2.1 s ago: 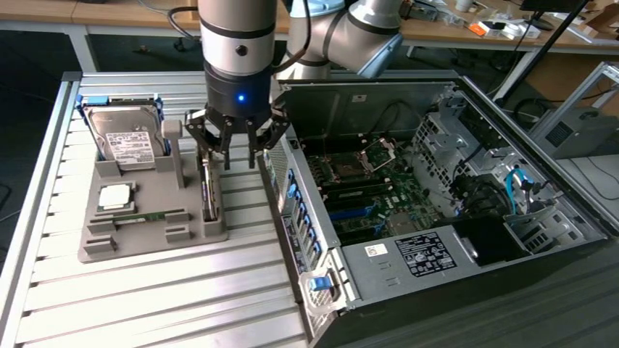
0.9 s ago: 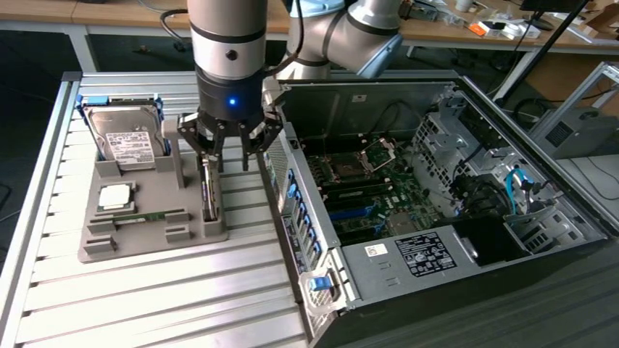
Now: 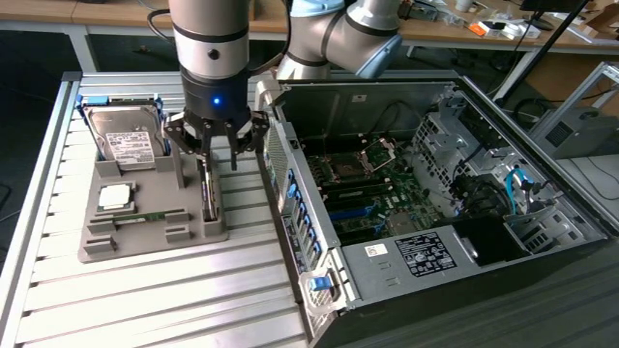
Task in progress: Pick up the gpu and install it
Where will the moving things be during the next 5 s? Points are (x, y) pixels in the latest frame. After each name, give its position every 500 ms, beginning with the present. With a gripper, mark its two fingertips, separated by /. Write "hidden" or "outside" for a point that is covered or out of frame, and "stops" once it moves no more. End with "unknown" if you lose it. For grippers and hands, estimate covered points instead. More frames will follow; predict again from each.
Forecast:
gripper: (231, 165)/(210, 166) (228, 163)/(206, 165) (224, 163)/(202, 164) (221, 163)/(200, 165) (219, 165)/(198, 167) (217, 167)/(196, 169) (216, 169)/(195, 171) (216, 172)/(195, 174) (216, 175)/(196, 176) stops

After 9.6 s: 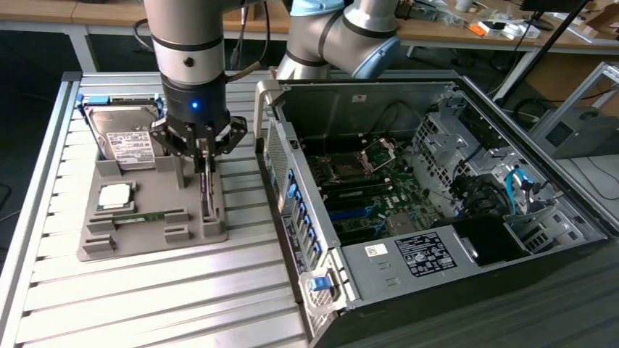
graphics card: (207, 179) (207, 178) (207, 176) (206, 174) (206, 173) (206, 172) (206, 171) (205, 169) stops
gripper: (211, 167)/(199, 168) (211, 166)/(199, 167) (211, 165)/(199, 165) (210, 163)/(199, 164) (210, 162)/(199, 162) (210, 161)/(199, 161) (210, 159)/(199, 160) (210, 158)/(199, 158) stops

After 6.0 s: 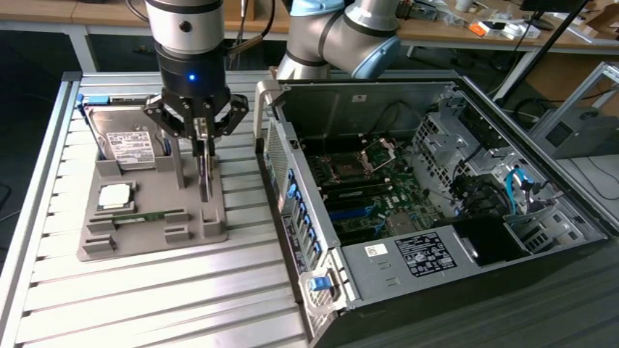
graphics card: (205, 162) (204, 161) (204, 160) (204, 159) (204, 157) (204, 156) (204, 154) (204, 153) stops
gripper: (210, 151)/(198, 151) (210, 149)/(198, 149) (210, 148)/(197, 148) (209, 146)/(197, 147) (209, 145)/(197, 146) (209, 144)/(197, 145) (209, 143)/(197, 144) (209, 142)/(197, 143) stops

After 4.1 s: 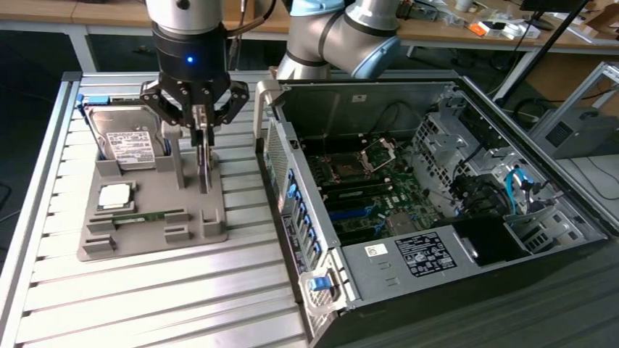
graphics card: (203, 152) (203, 150) (203, 149) (203, 147) (203, 146) (203, 144) (203, 143) (203, 141) stops
gripper: (209, 141)/(197, 141) (209, 139)/(197, 140) (209, 138)/(196, 138) (209, 136)/(196, 137) (209, 135)/(196, 135) (209, 133)/(196, 134) (208, 132)/(196, 132) (208, 131)/(196, 131) stops

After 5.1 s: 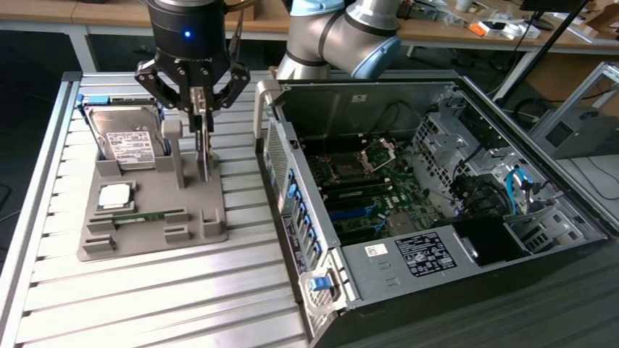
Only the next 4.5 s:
graphics card: (202, 137) (202, 136) (202, 135) (202, 133) (202, 131) (202, 130) (202, 128) stops
gripper: (208, 127)/(195, 127) (208, 126)/(195, 126) (208, 124)/(195, 125) (208, 123)/(195, 123) (208, 121)/(195, 121) (208, 119)/(195, 119) (208, 118)/(194, 118) (208, 116)/(194, 116) stops

